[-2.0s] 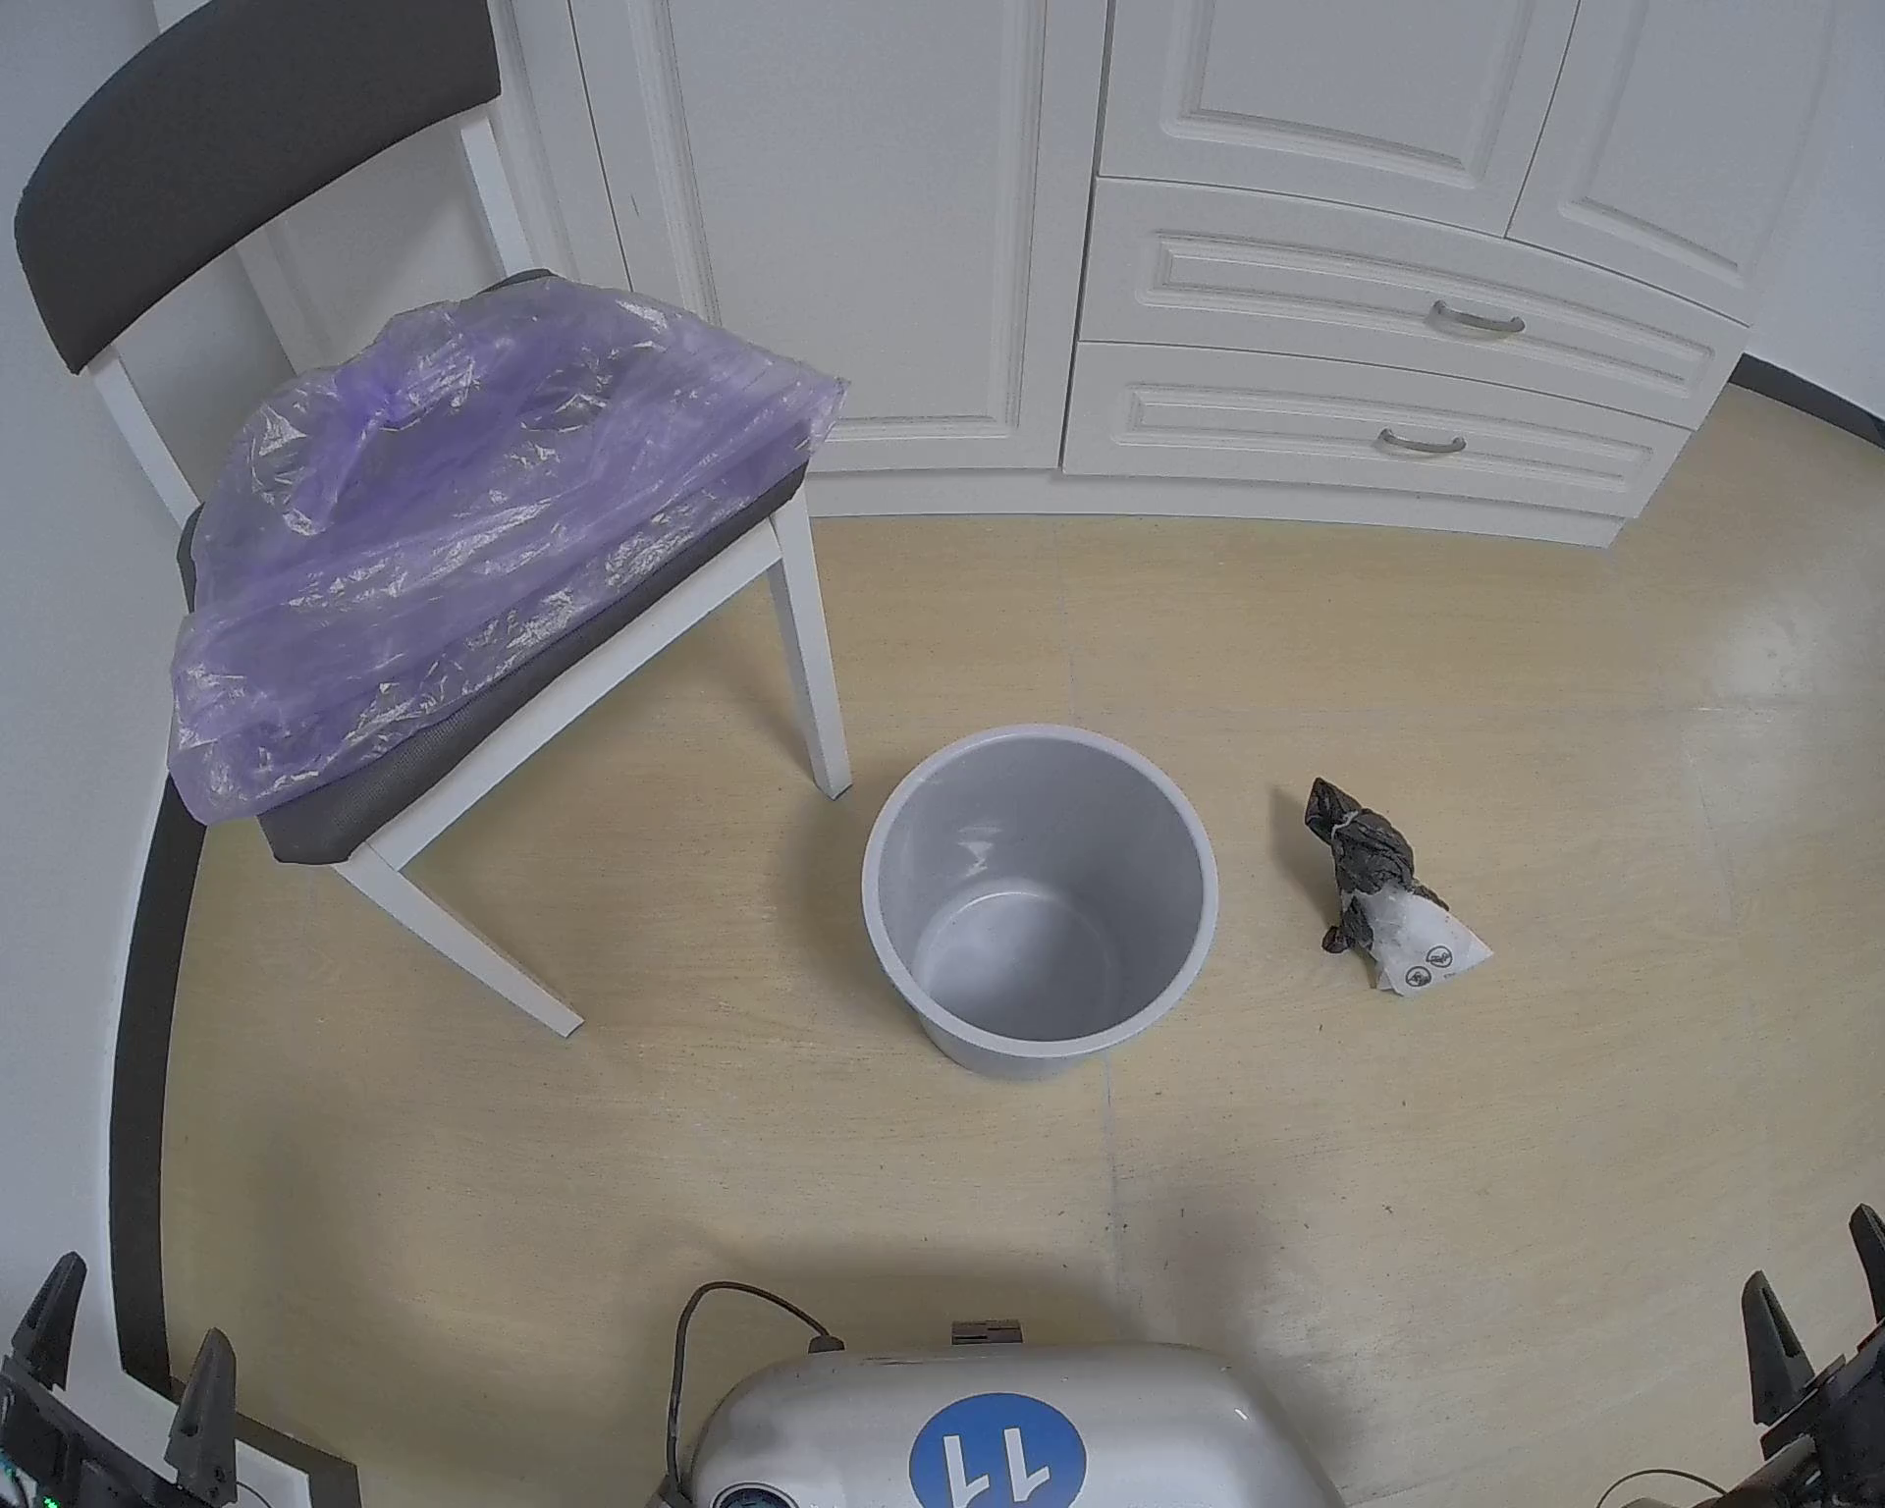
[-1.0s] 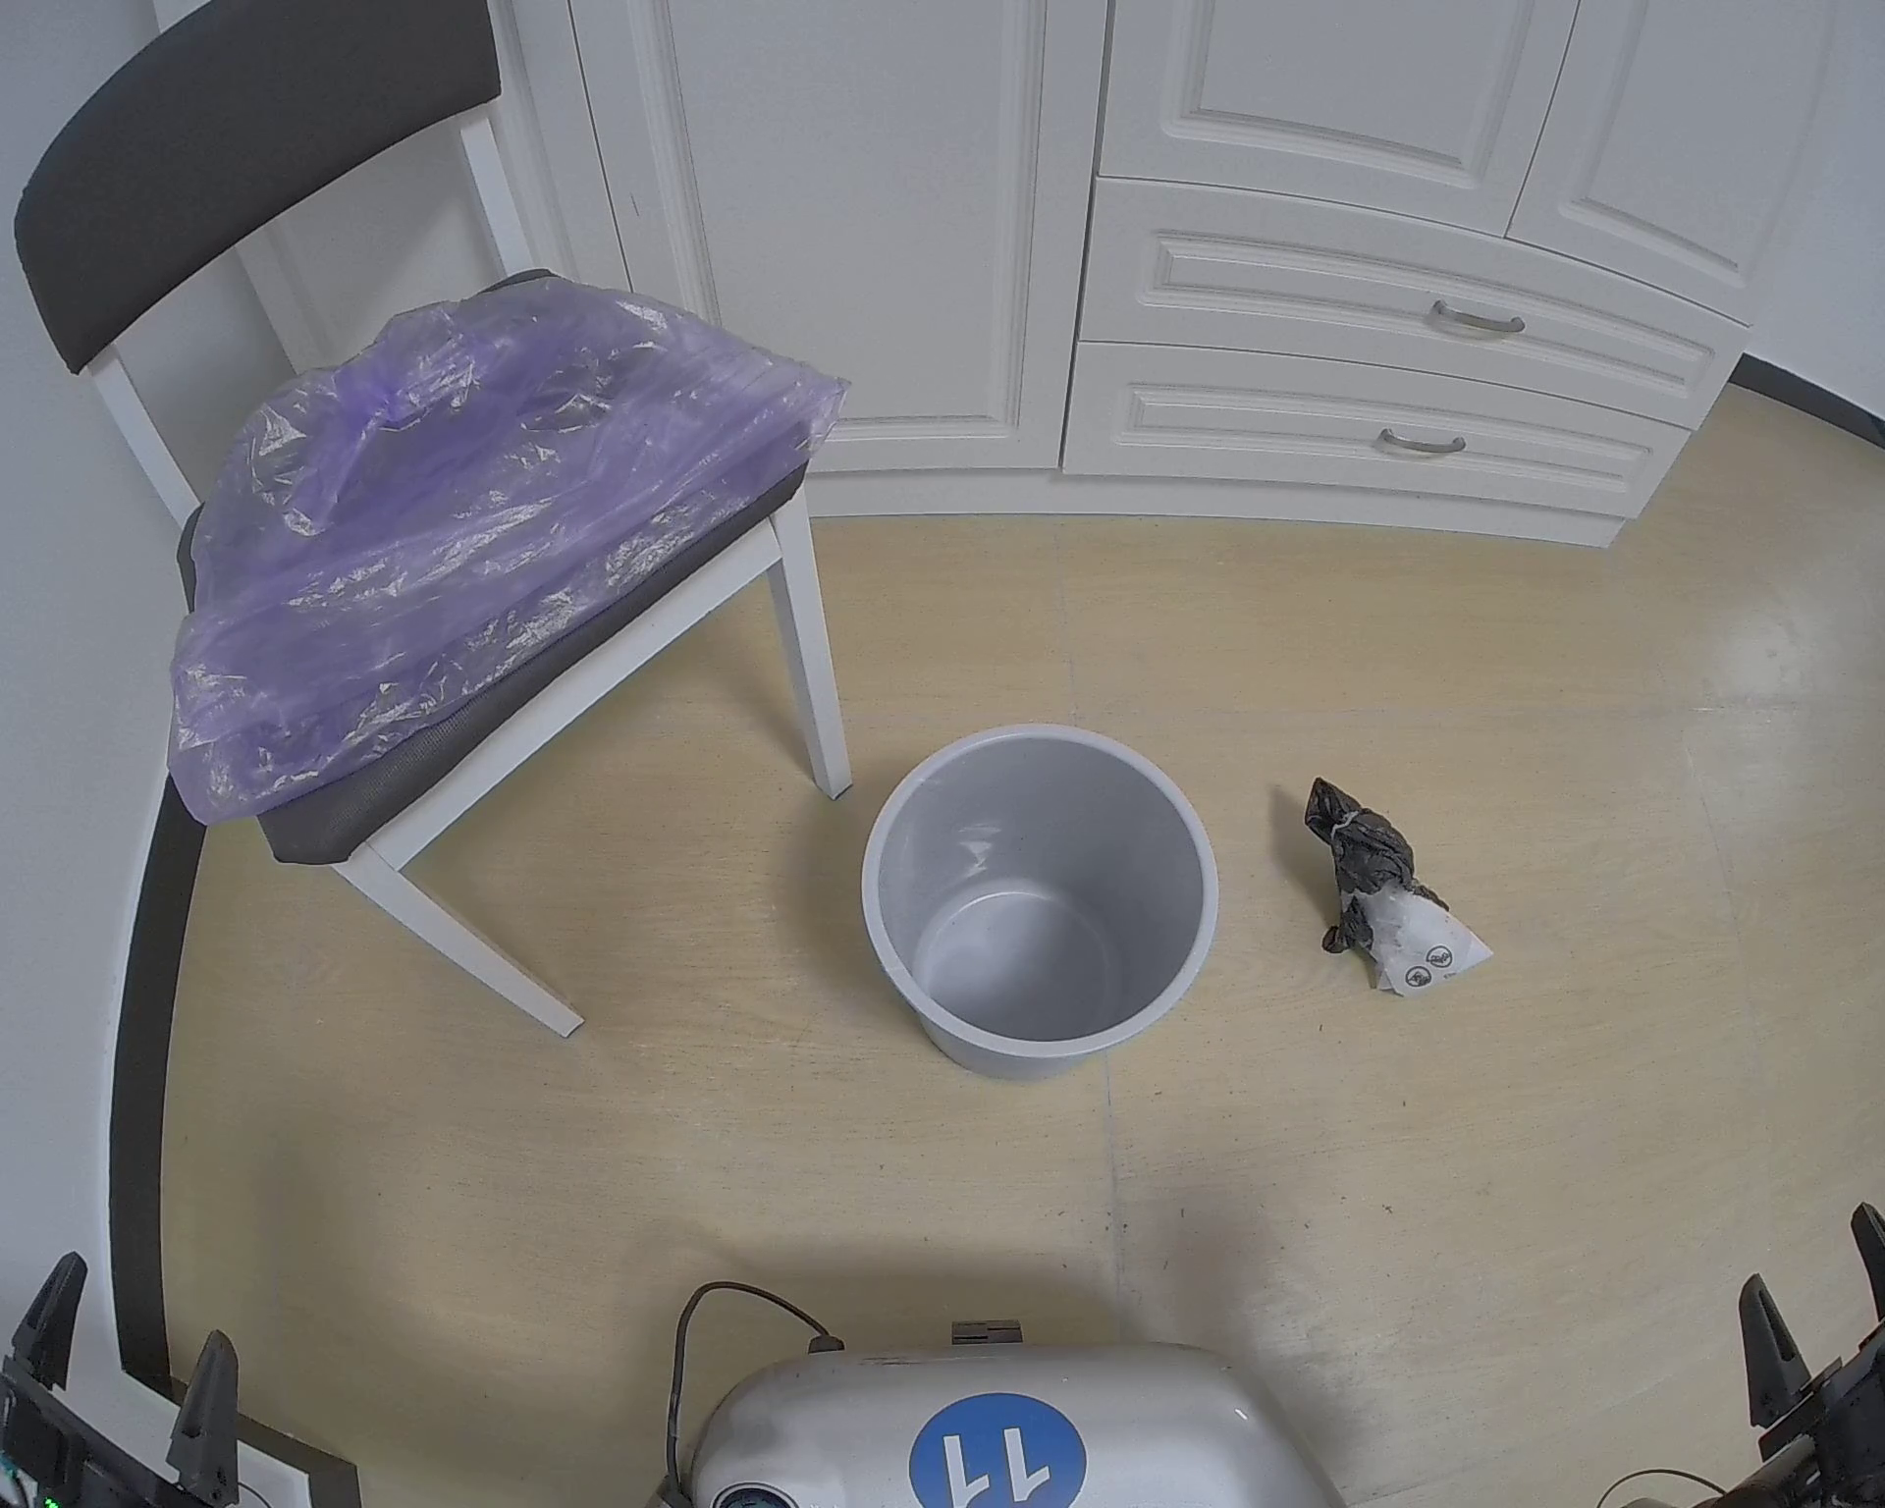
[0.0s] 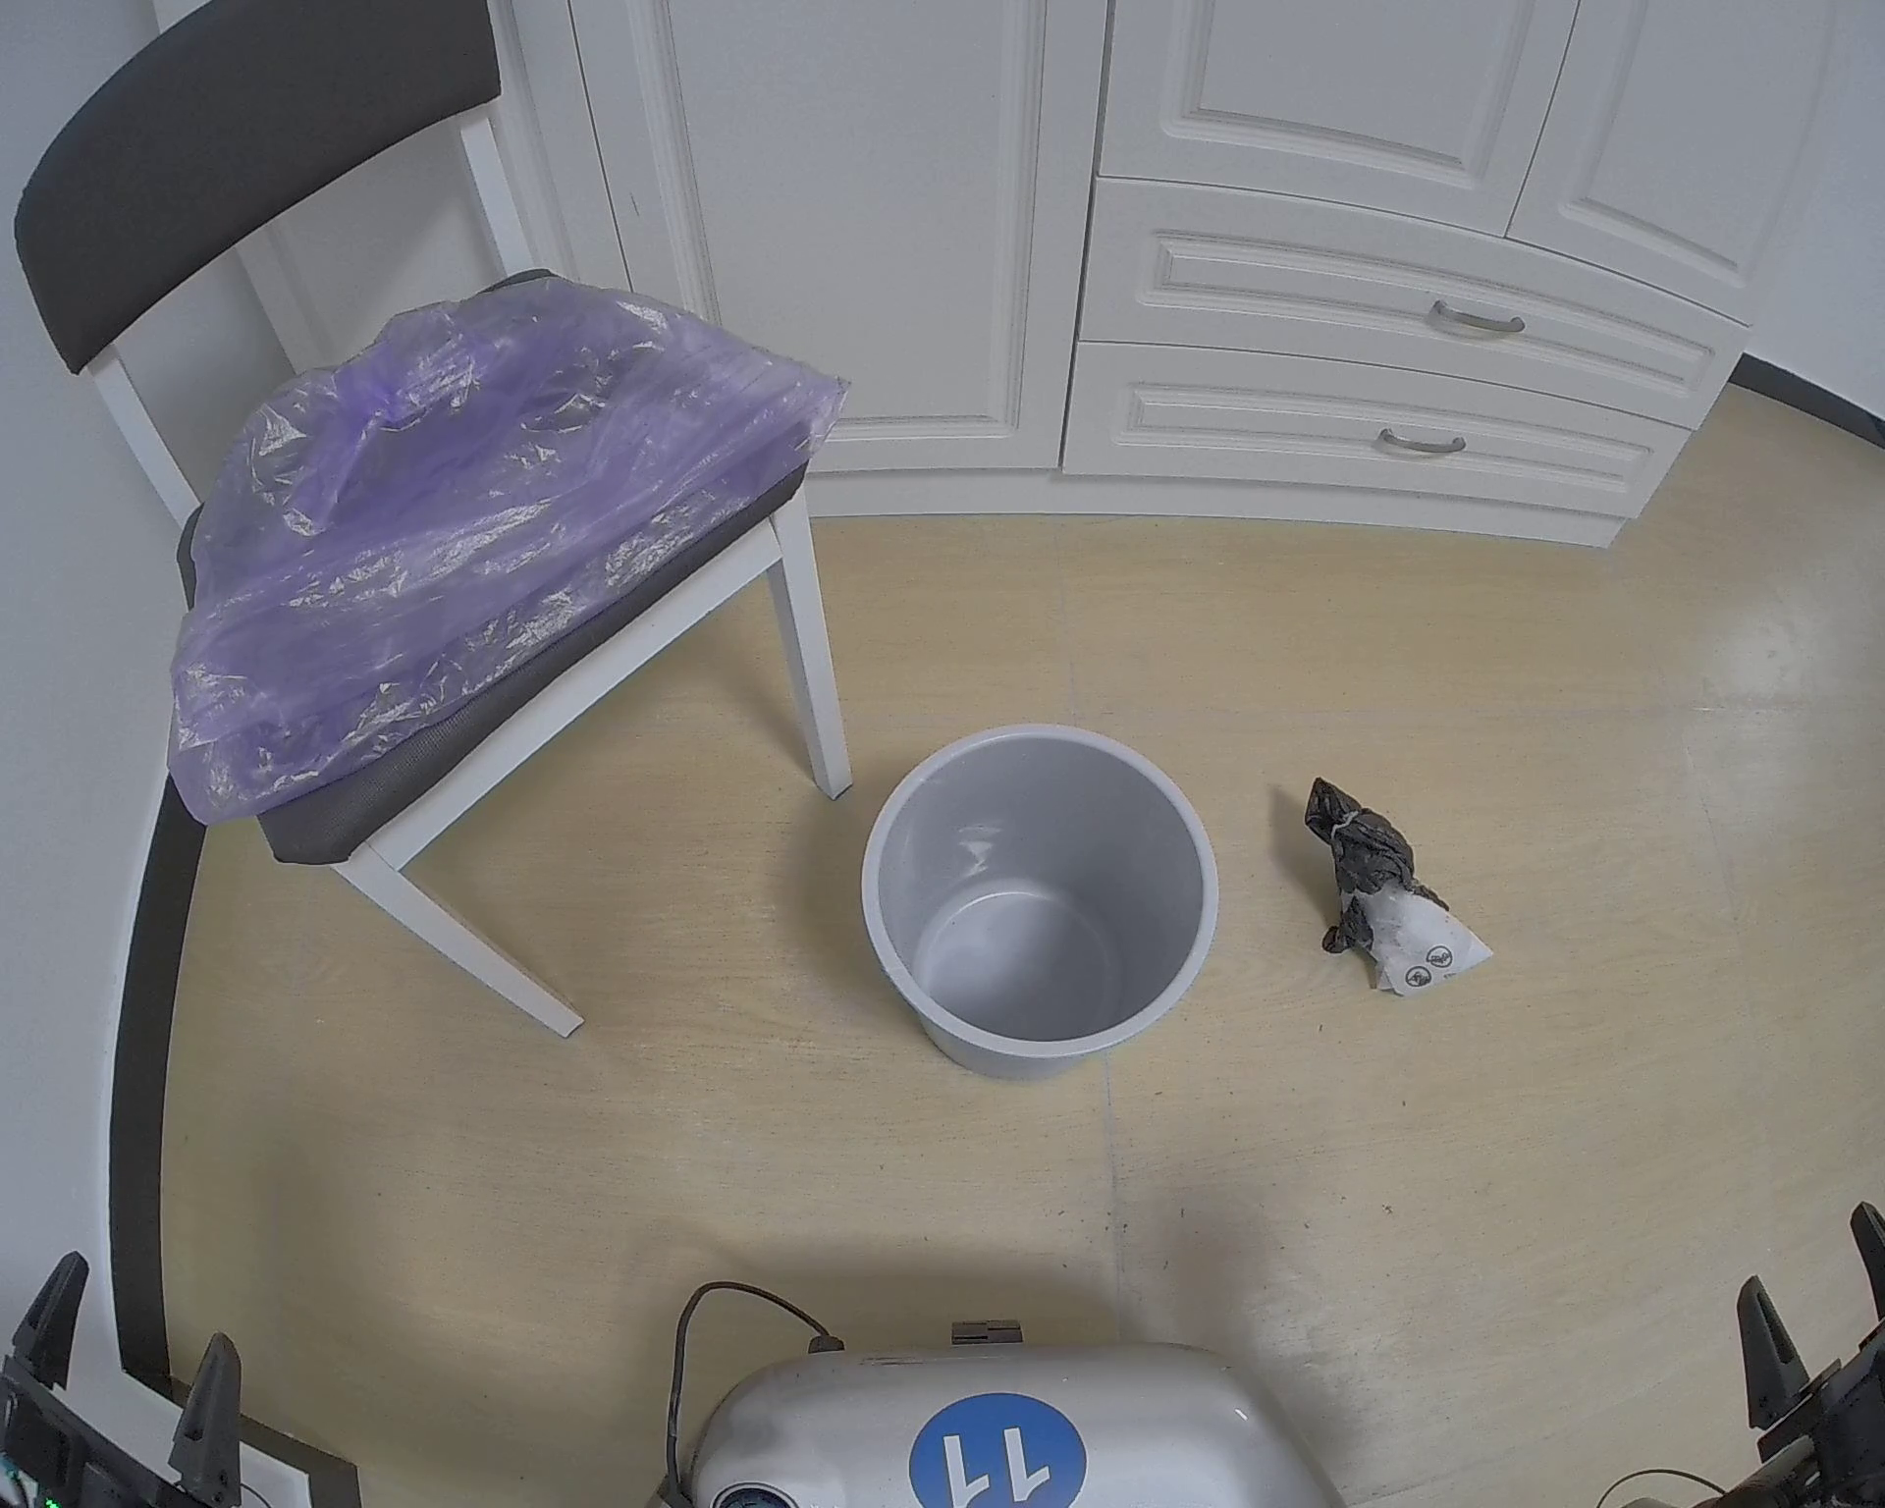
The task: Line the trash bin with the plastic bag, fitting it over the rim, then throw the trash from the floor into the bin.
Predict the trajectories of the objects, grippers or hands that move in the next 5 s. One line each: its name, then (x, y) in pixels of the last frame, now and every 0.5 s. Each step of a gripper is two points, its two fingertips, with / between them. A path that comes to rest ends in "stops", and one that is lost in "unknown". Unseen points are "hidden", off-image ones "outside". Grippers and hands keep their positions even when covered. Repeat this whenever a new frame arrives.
robot's left gripper: (87, 1267)/(228, 1344) (88, 1266)/(231, 1347) (38, 1218)/(167, 1308) (25, 1130)/(160, 1235) (45, 1029)/(183, 1092) outside/(124, 949) (75, 888)/(220, 946) (132, 862)/(287, 912) (168, 888)/(326, 940) (146, 938)/(298, 986) (183, 918)/(331, 966)
robot's right gripper: (1751, 1286)/(1857, 1215) (1752, 1285)/(1857, 1214) (1871, 1193)/outside (1828, 1188)/outside (1824, 914)/outside (1693, 813)/(1790, 817) (1666, 811)/(1767, 815) (1642, 825)/(1746, 822) (1576, 778)/(1696, 791) (1505, 865)/(1638, 856) (1510, 864)/(1642, 855)

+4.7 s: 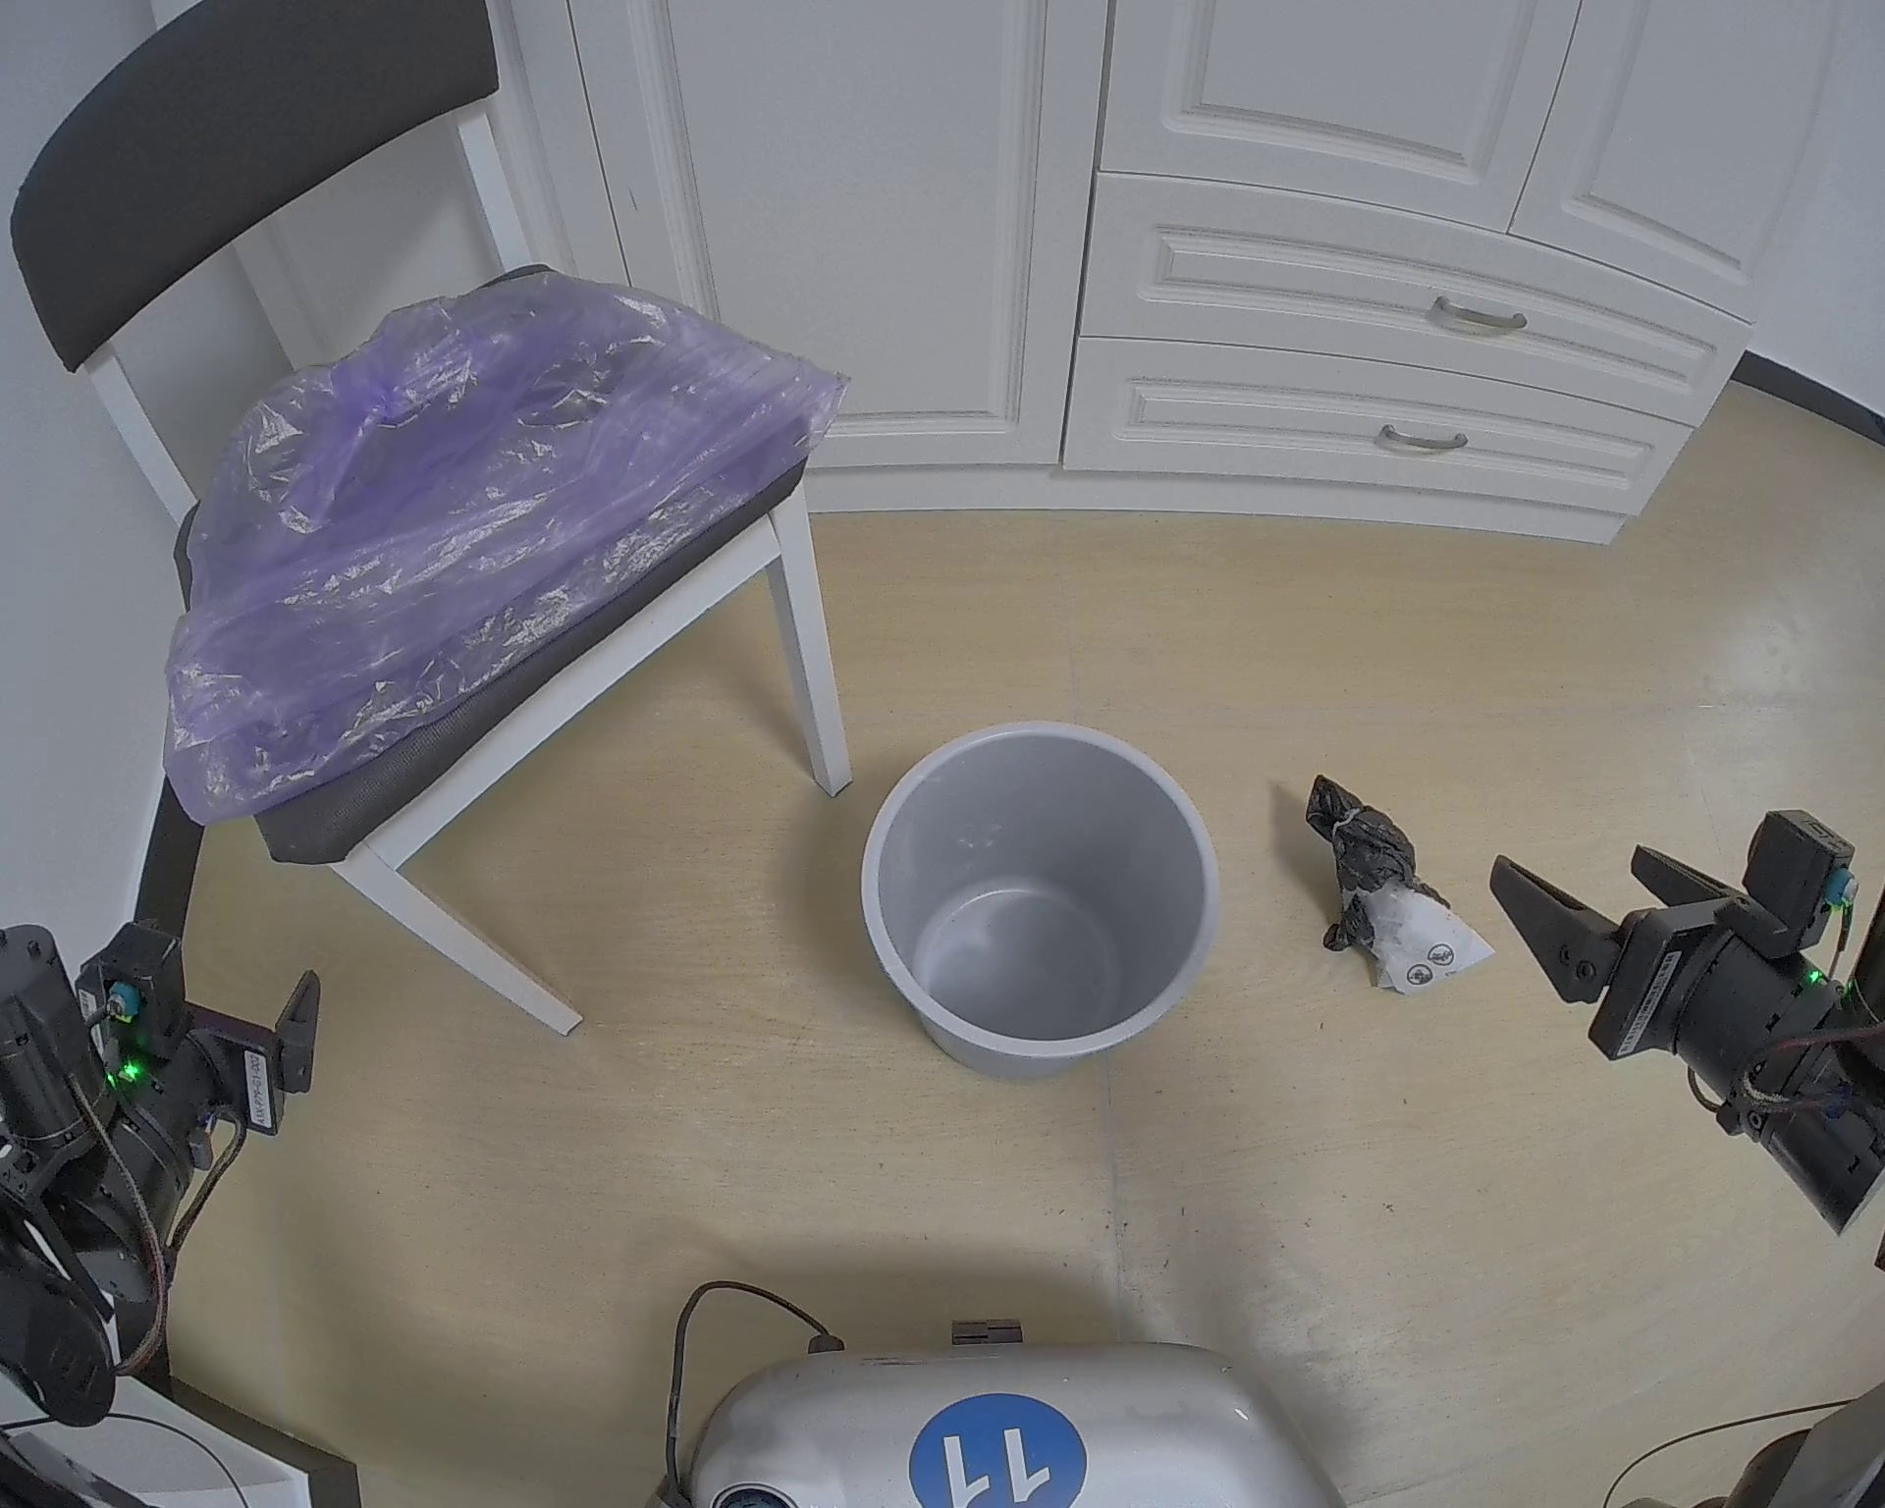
purple plastic bag: (465, 515) (465, 515) (465, 515) (463, 513) (462, 512) (464, 506) (465, 498) (495, 484) (555, 475) (639, 471) (697, 521)
robot's left gripper: (160, 940)/(310, 988) (186, 894)/(334, 940) (149, 807)/(297, 845) (71, 707)/(216, 726) (101, 733)/(244, 757) (113, 722)/(252, 740) (211, 718)/(219, 720) (242, 668)/(250, 669) (376, 609)/(385, 610) (597, 558)/(610, 560) (599, 621)/(612, 625)
robot's right gripper: (1505, 869)/(1637, 858) (1512, 861)/(1643, 853) (1523, 845)/(1653, 839) (1538, 828)/(1663, 825) (1540, 827)/(1664, 824) (1541, 826)/(1664, 824) (1540, 831)/(1663, 827) (1521, 871)/(1649, 859) (1494, 902)/(1629, 880) (1487, 908)/(1623, 881) (1465, 933)/(1604, 897)

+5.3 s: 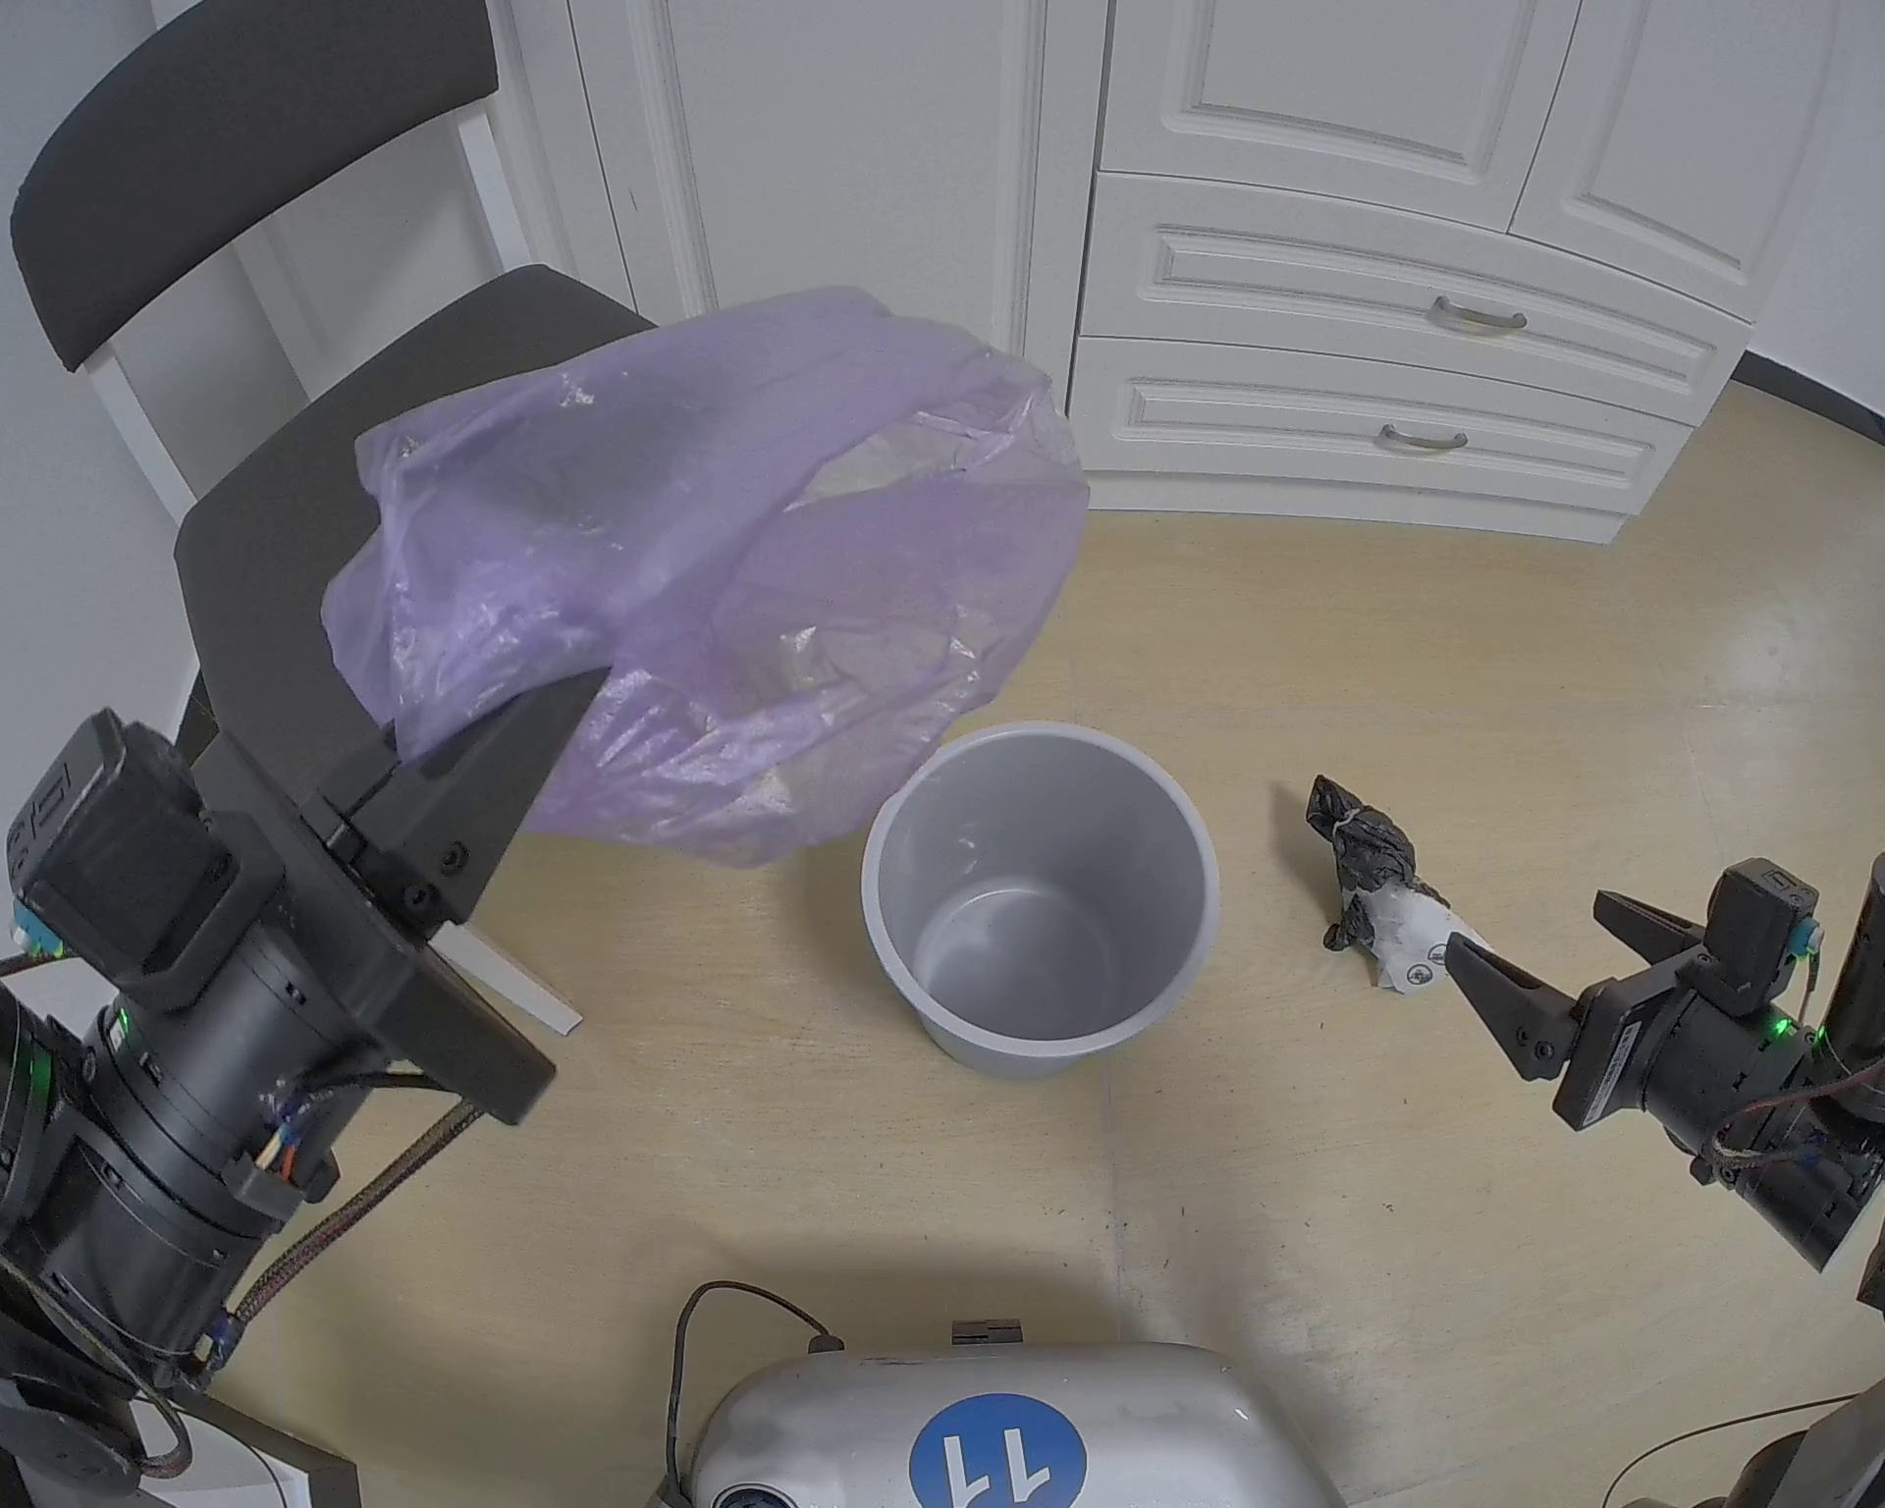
purple plastic bag: (719, 565) (704, 689) (739, 795) (807, 831) (828, 868) (848, 905) (869, 942) (878, 974) (889, 998) (900, 1016) (907, 1049)
robot's left gripper: (593, 638)/(606, 644) (638, 685)/(652, 693) (673, 707)/(688, 717) (708, 735)/(724, 746) (736, 838)/(749, 855) (734, 916)/(746, 936) (732, 909)/(744, 929) (754, 944)/(766, 965) (746, 960)/(758, 981) (748, 965)/(760, 987) (762, 971)/(775, 993)
robot's right gripper: (1458, 946)/(1598, 904) (1471, 936)/(1611, 893) (1497, 841)/(1641, 806) (1411, 930)/(1556, 874) (1383, 957)/(1531, 897) (1339, 1024)/(1488, 952) (1287, 1187)/(1438, 1064) (1397, 1059)/(1533, 955) (1417, 999)/(1548, 918) (1361, 988)/(1496, 933) (1223, 1211)/(1372, 1099)

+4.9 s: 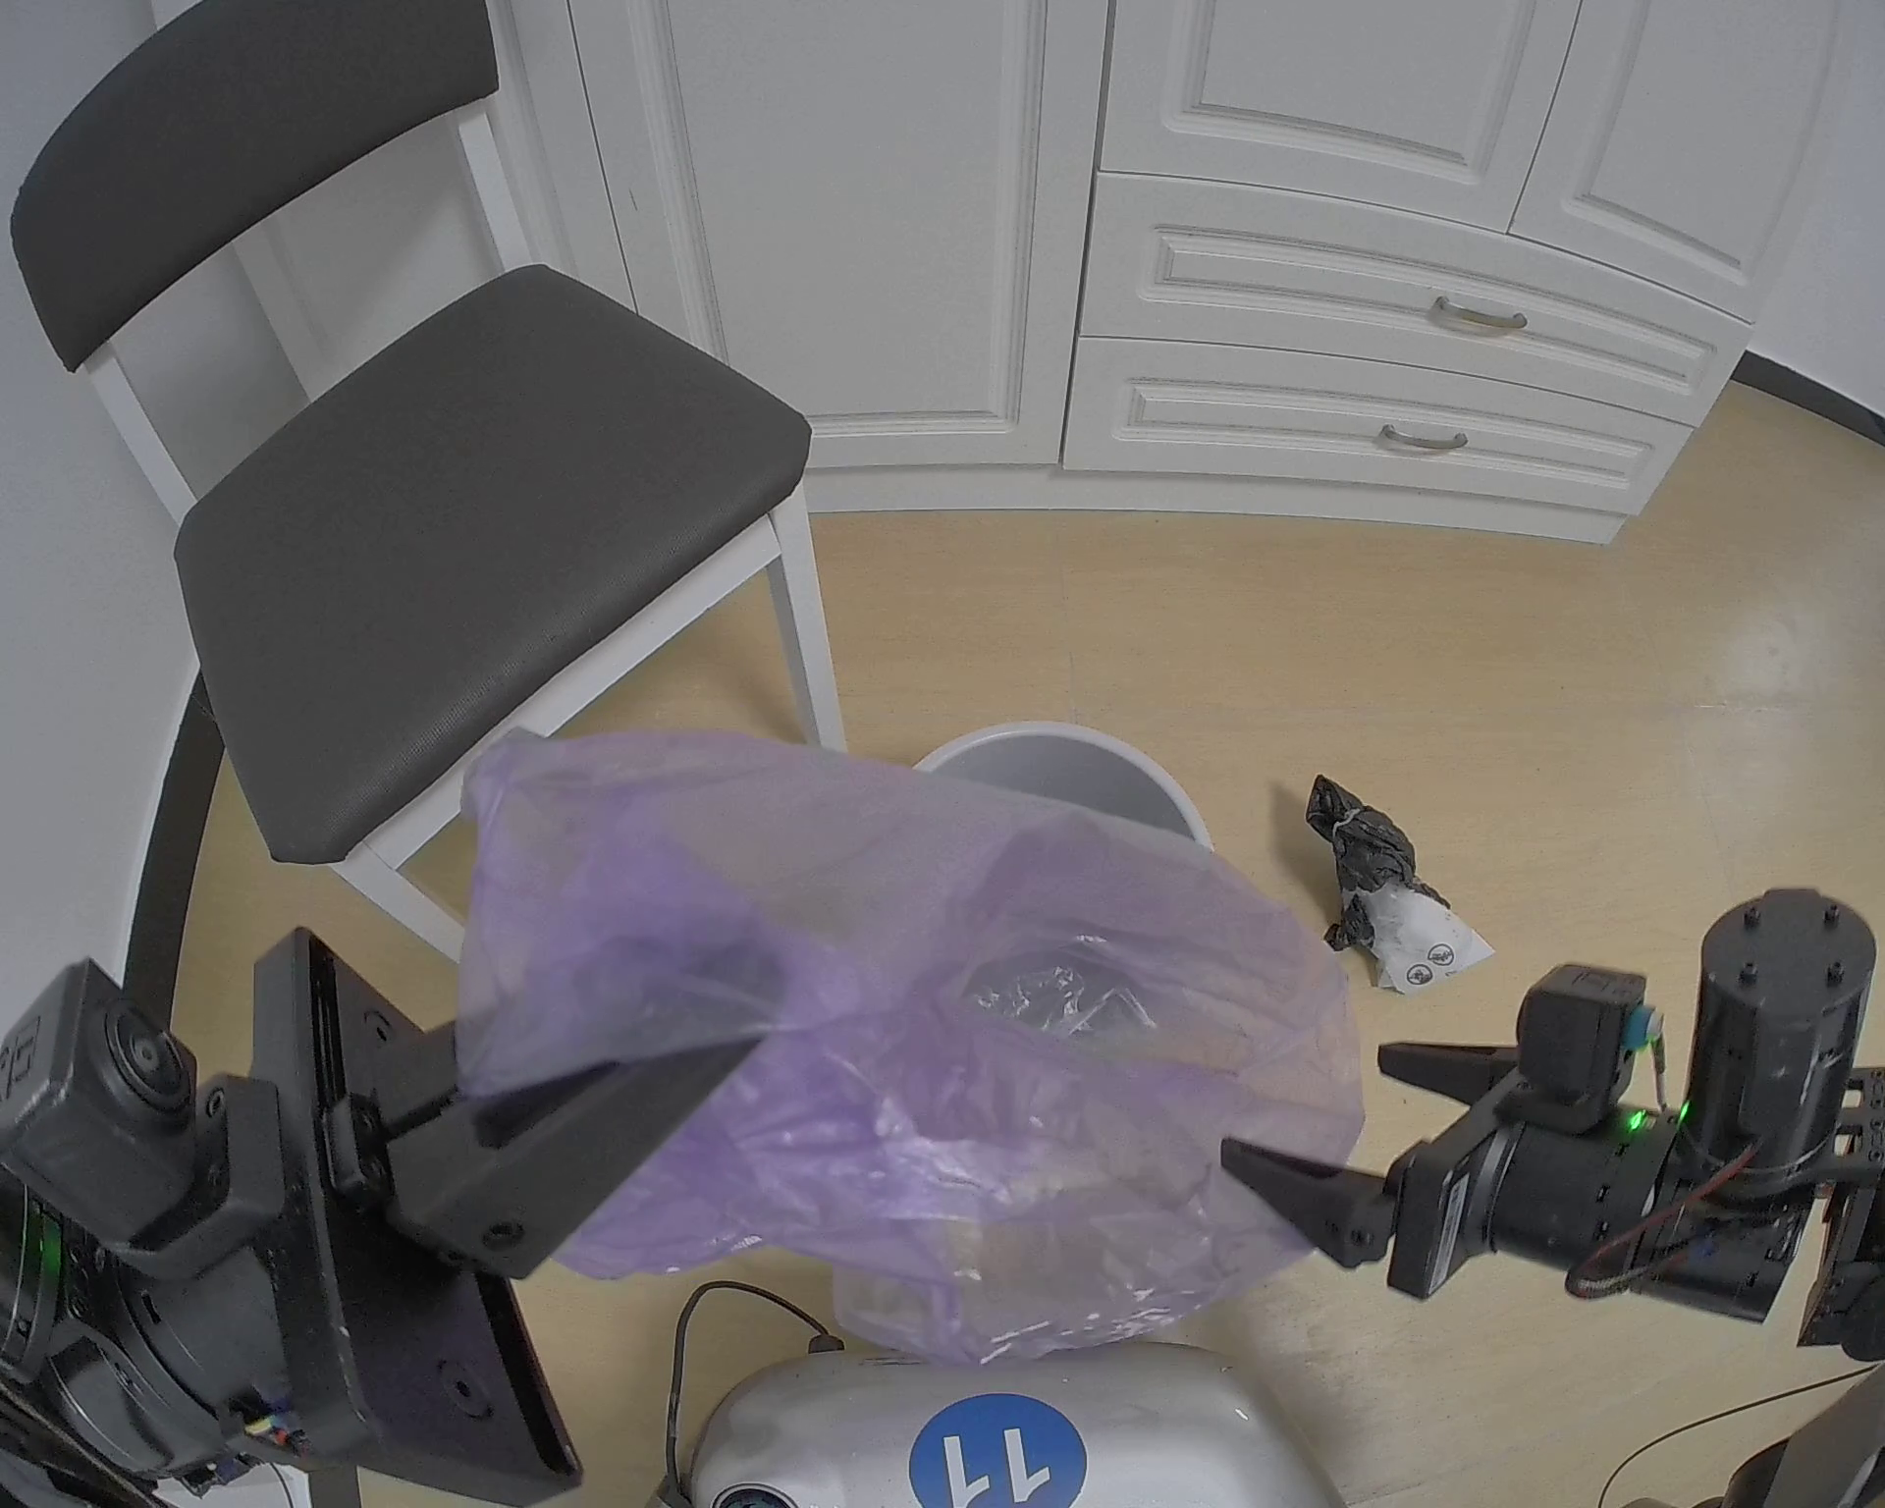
purple plastic bag: (904, 1037) (919, 1099) (921, 1106) (905, 1067) (894, 1022) (891, 1022) (890, 1033) (855, 1041) (781, 1045) (722, 1052) (842, 1040)
robot's left gripper: (759, 971)/(772, 992) (766, 976)/(779, 997) (761, 1005)/(774, 1027) (757, 1009)/(769, 1031) (756, 1009)/(769, 1031) (757, 1016)/(769, 1039) (766, 1041)/(778, 1065) (684, 1015)/(694, 1043) (477, 1026)/(477, 1064) (437, 1021)/(435, 1061) (656, 1057)/(661, 1089)
robot's right gripper: (1233, 1150)/(1382, 1058) (1254, 1248)/(1393, 1111) (1325, 1075)/(1461, 980) (1329, 991)/(1468, 959) (1322, 865)/(1466, 889) (1300, 992)/(1450, 977) (1263, 1029)/(1414, 1009) (1261, 1051)/(1393, 1037) (1227, 1041)/(1335, 1036) (1200, 1082)/(1288, 1072) (1300, 948)/(1306, 949)

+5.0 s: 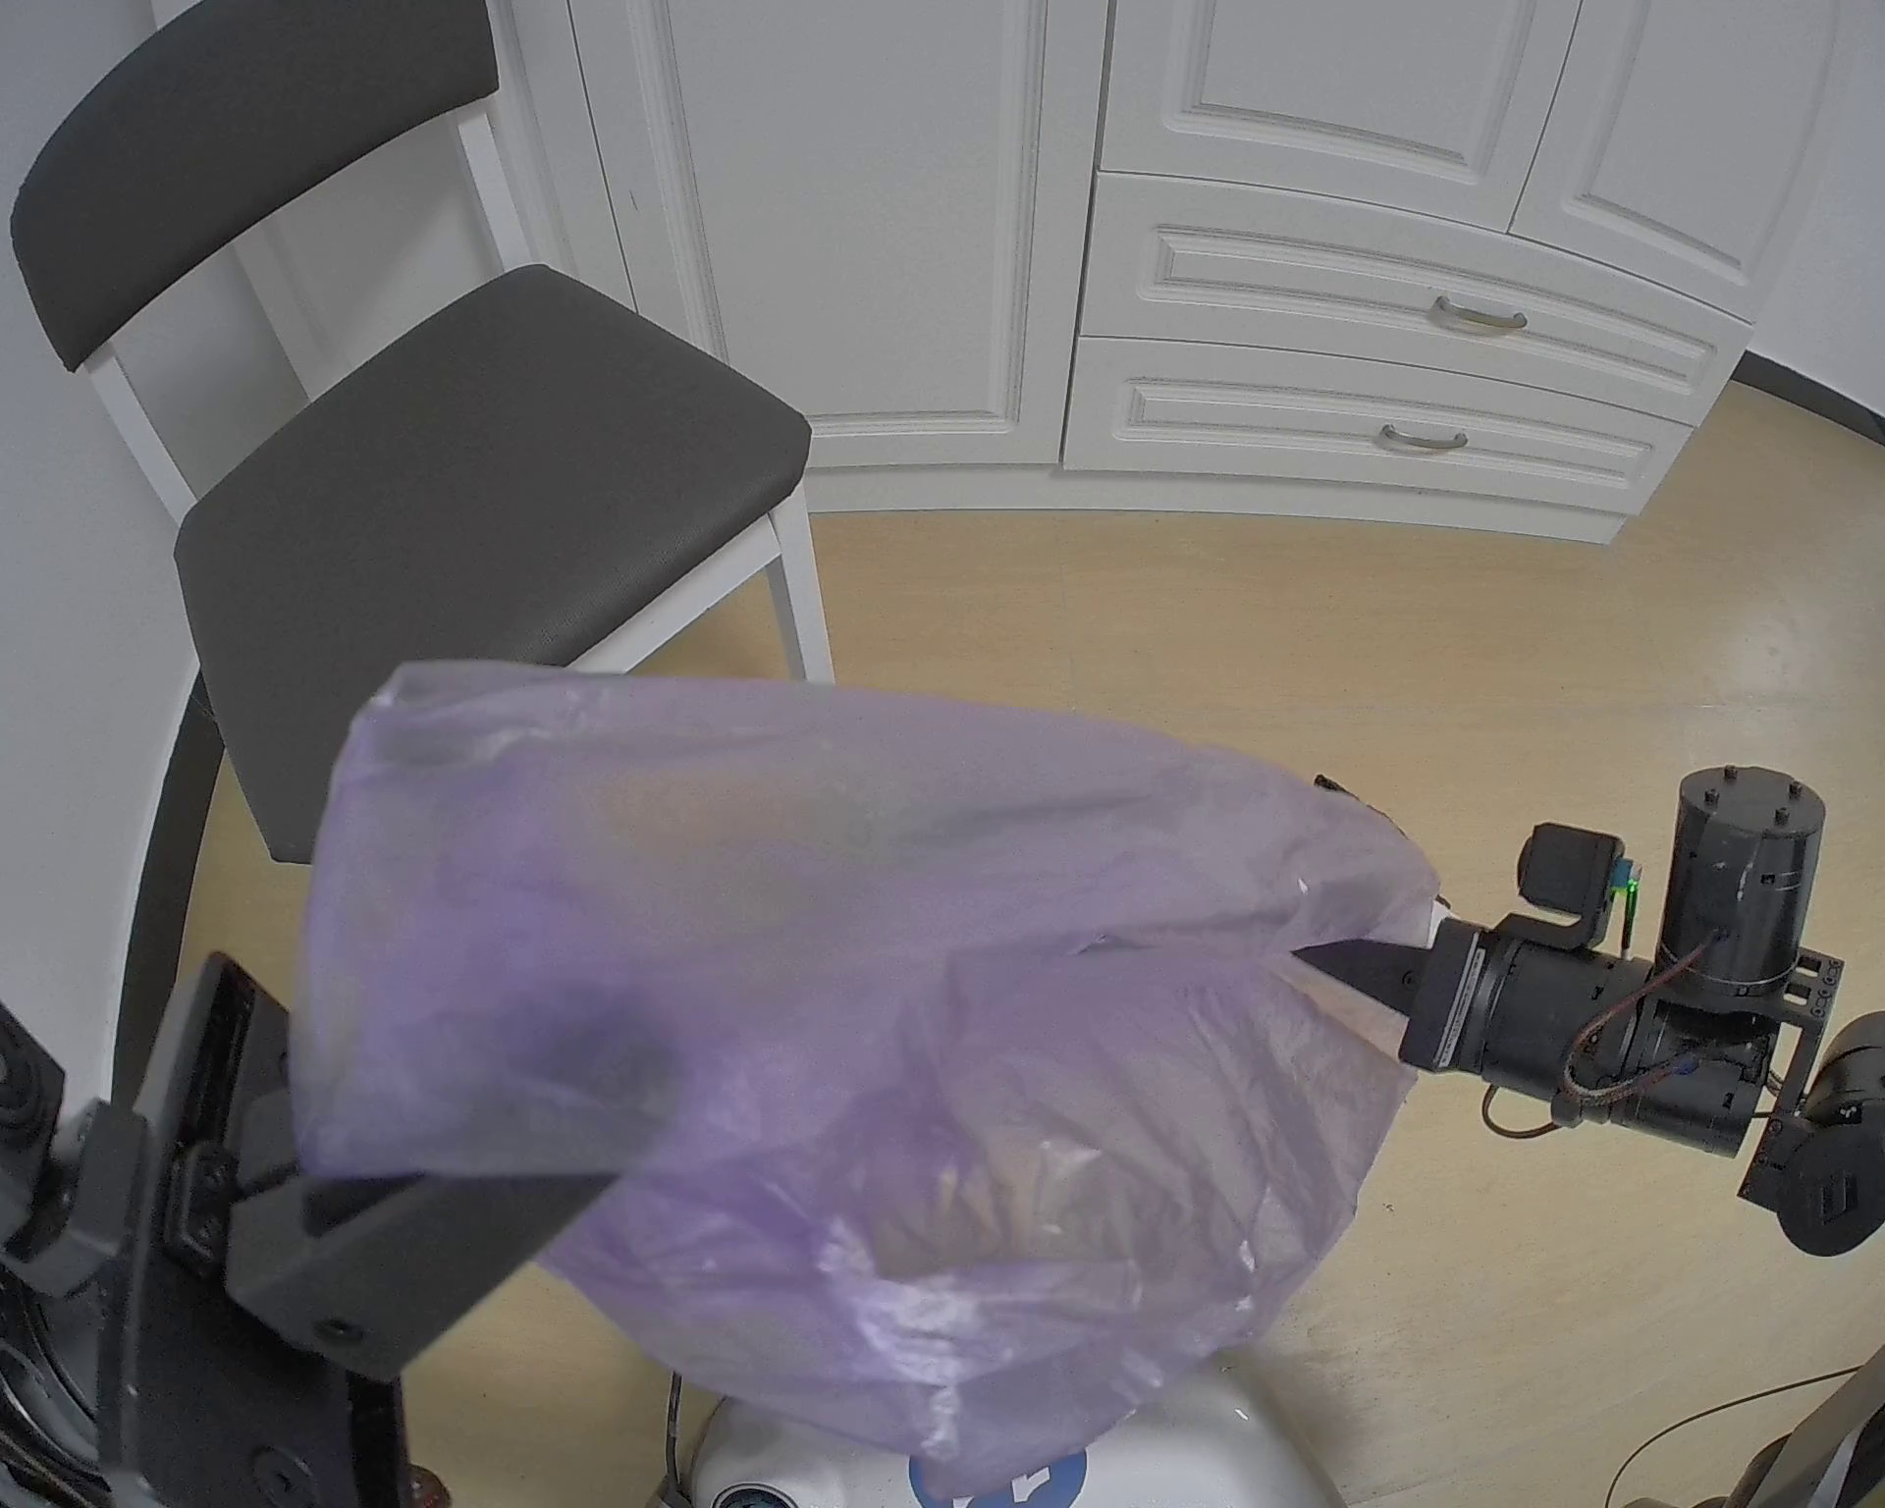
purple plastic bag: (842, 1040) (1054, 854) (1143, 857) (1137, 876) (1130, 894) (1134, 920) (1140, 942) (1126, 942) (1114, 950) stops
robot's left gripper: (656, 1057)/(661, 1089) (823, 937)/(833, 949) (890, 976)/(902, 982) (817, 917)/(830, 919) (813, 890)/(826, 892) (825, 888)/(837, 891) (807, 914)/(820, 917) (749, 918)/(761, 921) (734, 923)/(746, 927) (736, 929)/(748, 933) (739, 940)/(751, 944)
robot's right gripper: (1300, 948)/(1306, 949) (1406, 787)/(1411, 790) (1467, 725)/(1472, 728) (1458, 790)/(1464, 791) (1438, 867)/(1445, 866) (1430, 926)/(1437, 924) (1471, 953)/(1478, 949) (1473, 969)/(1481, 965) (1467, 1000)/(1475, 995) stops

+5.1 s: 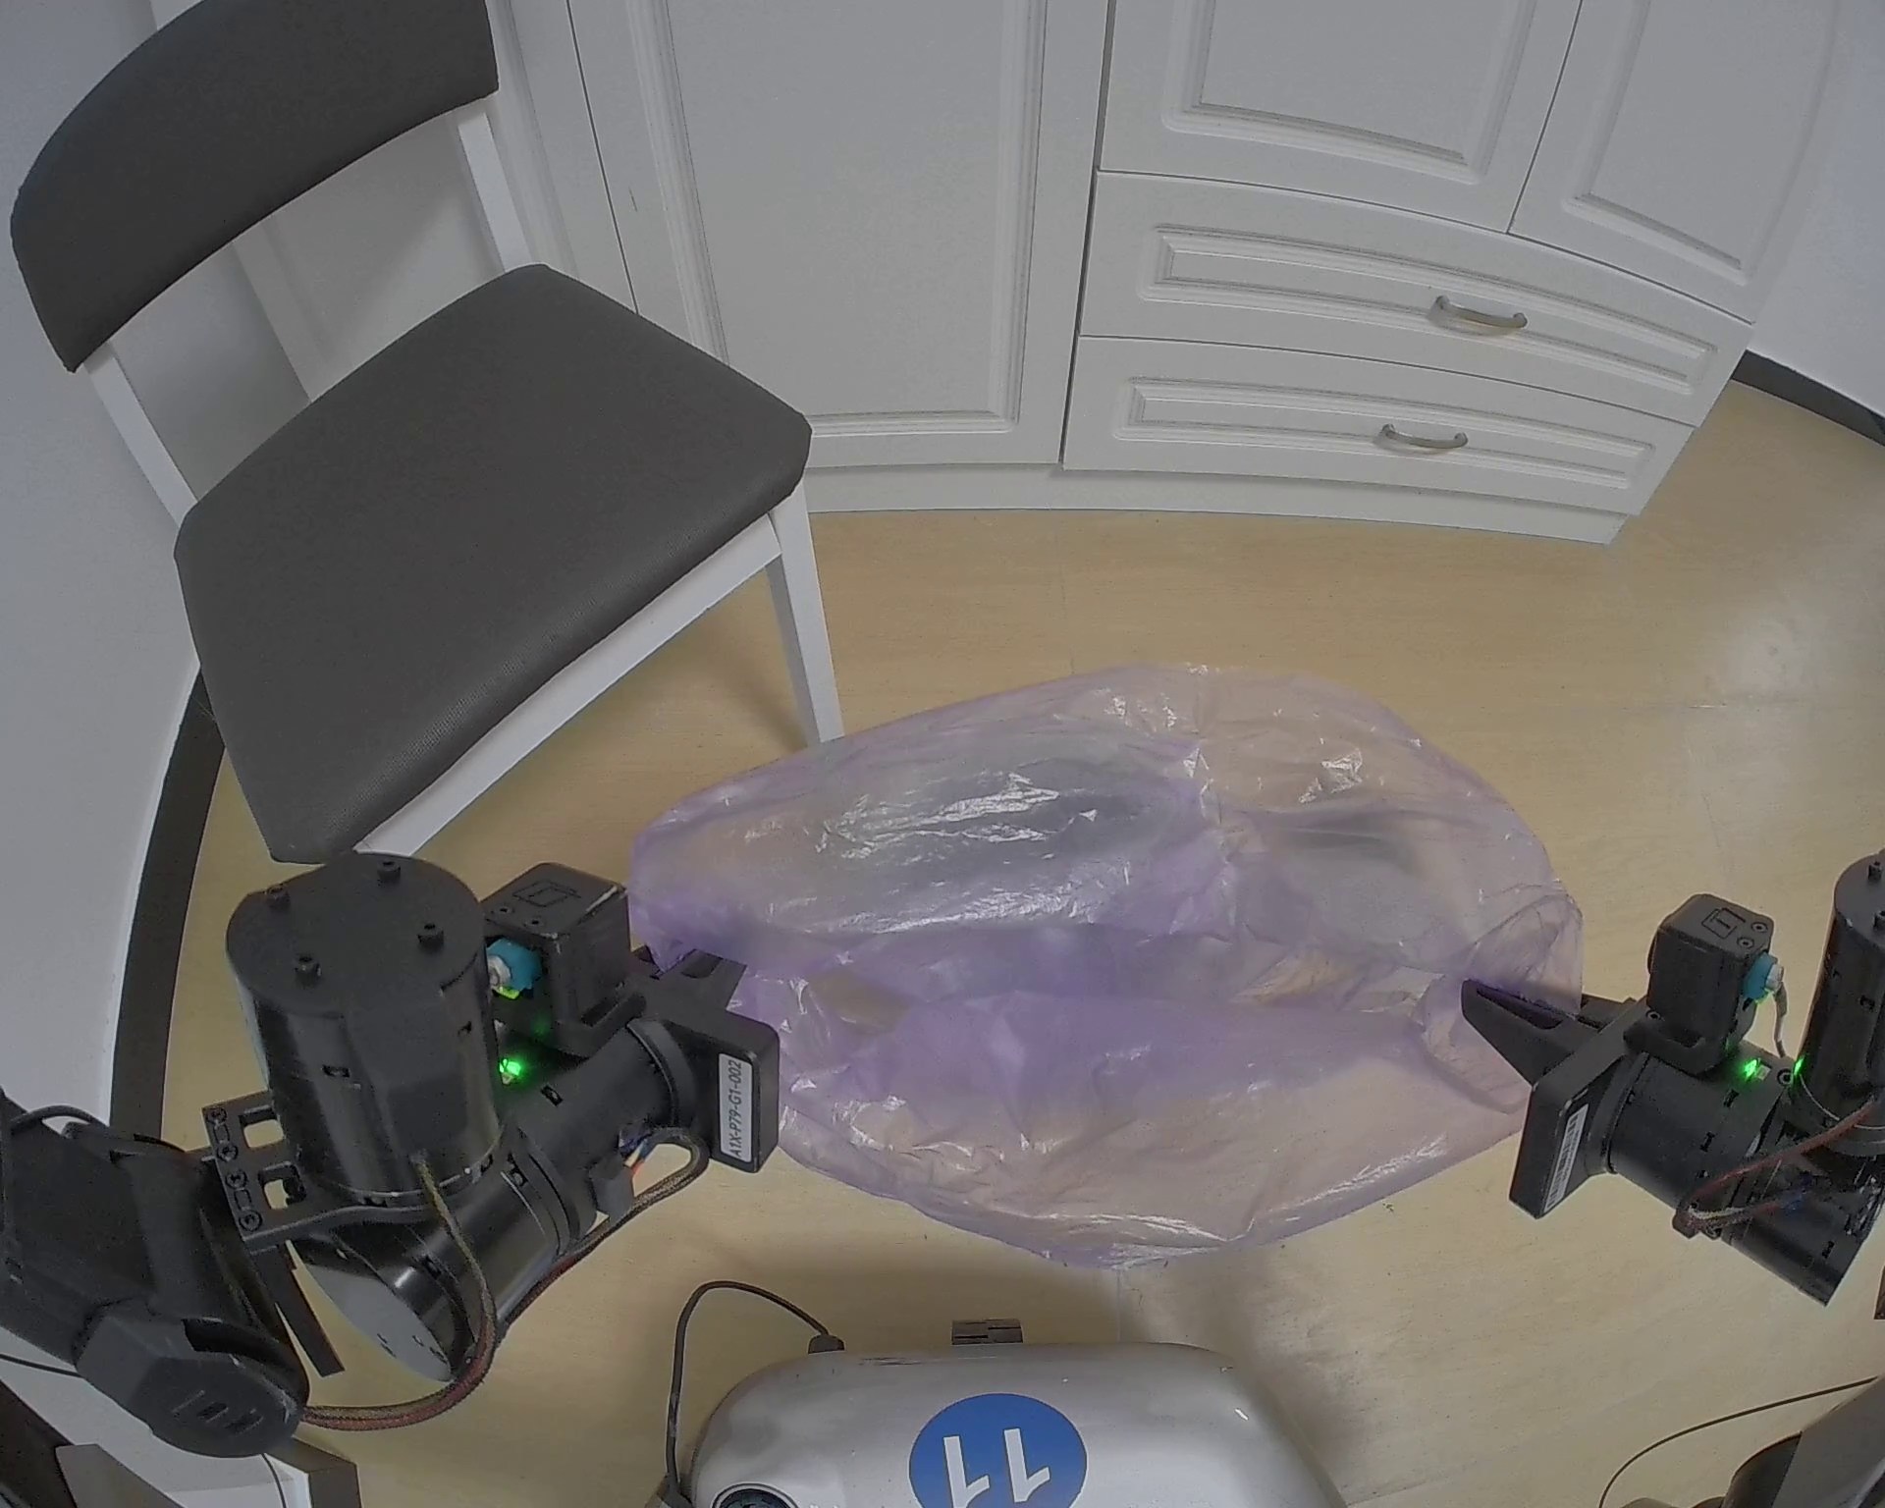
purple plastic bag: (1119, 960) (1107, 954) (1110, 922) (1122, 875) (1125, 898) (1137, 848) (1122, 867) (1107, 886) (1096, 899) (1099, 887) (1102, 875)
robot's left gripper: (735, 939)/(747, 942) (728, 936)/(741, 940) (755, 871)/(767, 874) (694, 857)/(706, 860) (710, 862)/(721, 864) (861, 768)/(873, 772) (978, 867)/(990, 872) (1014, 915)/(1024, 920) (1027, 874)/(1037, 877) (1089, 844)/(1097, 843) (950, 786)/(956, 783)
robot's right gripper: (1470, 996)/(1479, 991) (1463, 996)/(1471, 991) (1447, 984)/(1455, 979) (1532, 933)/(1540, 930) (1520, 923)/(1528, 919) (1443, 853)/(1450, 847) (1336, 822)/(1344, 818) (1283, 884)/(1291, 880) (1259, 874)/(1266, 873) (1344, 843)/(1351, 842) (1303, 849)/(1310, 848)

